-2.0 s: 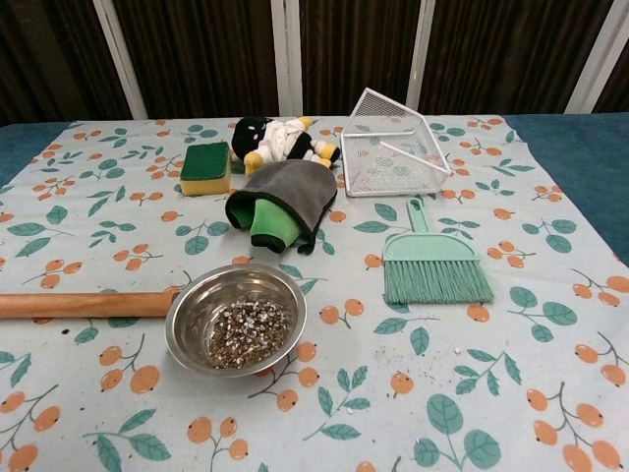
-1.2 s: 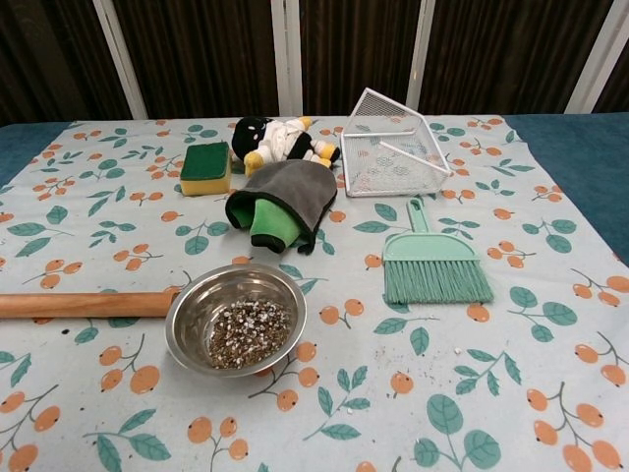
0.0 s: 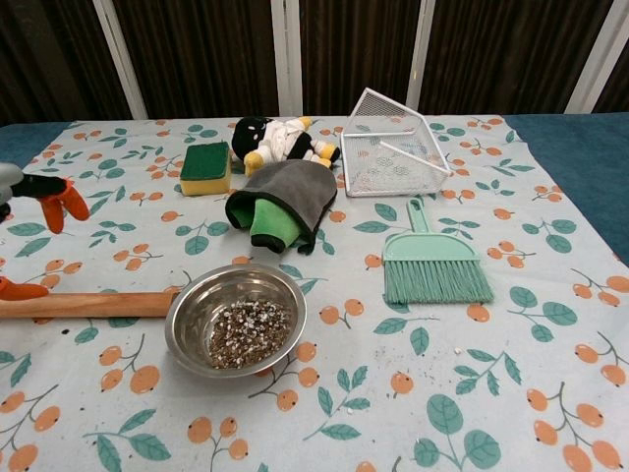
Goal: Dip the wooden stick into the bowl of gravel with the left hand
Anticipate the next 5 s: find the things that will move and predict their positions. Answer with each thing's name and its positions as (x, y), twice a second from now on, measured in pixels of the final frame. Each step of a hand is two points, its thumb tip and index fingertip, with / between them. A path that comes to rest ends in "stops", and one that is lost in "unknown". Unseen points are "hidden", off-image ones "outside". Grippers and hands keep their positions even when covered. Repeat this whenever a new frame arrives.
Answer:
wooden stick: (85, 305) (85, 305) (85, 305) (85, 305) (85, 305) (85, 305) (86, 307) (85, 278) (81, 196) (168, 122) (236, 122)
left robot hand: (46, 291)/(84, 217) (101, 305)/(127, 251) (117, 312)/(137, 270) (129, 316)/(144, 281) (136, 319)/(147, 287) (145, 320)/(156, 292) (151, 314)/(157, 288) (153, 271)/(155, 242) (146, 174)/(145, 143) (215, 63)/(195, 39) (258, 53)/(234, 29)

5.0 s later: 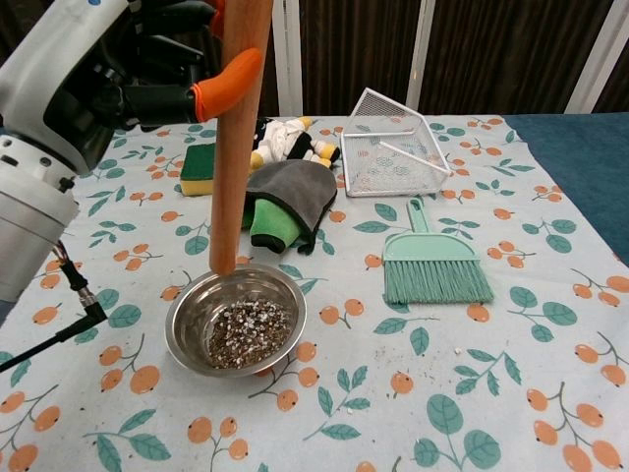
wooden stick: (236, 122) (251, 147) (251, 176) (240, 207) (230, 225) (237, 206) (258, 195) (221, 229) (222, 213) (201, 114) (93, 101)
left robot hand: (258, 53)/(234, 29) (267, 77)/(242, 47) (260, 108)/(239, 74) (246, 147)/(229, 110) (235, 172)/(218, 134) (242, 147)/(224, 108) (270, 133)/(250, 94) (227, 176)/(209, 137) (228, 156)/(209, 115) (210, 48)/(195, 12) (118, 77)/(108, 48)

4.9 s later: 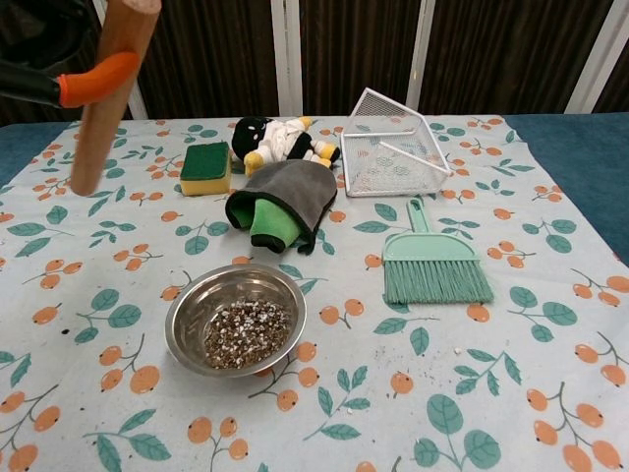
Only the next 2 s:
wooden stick: (110, 90) (25, 146) (22, 225) (41, 257) (79, 242)
left robot hand: (136, 57)/(120, 28) (48, 159)/(59, 128) (40, 239)/(49, 213) (84, 265)/(90, 239) (82, 276)/(124, 216)

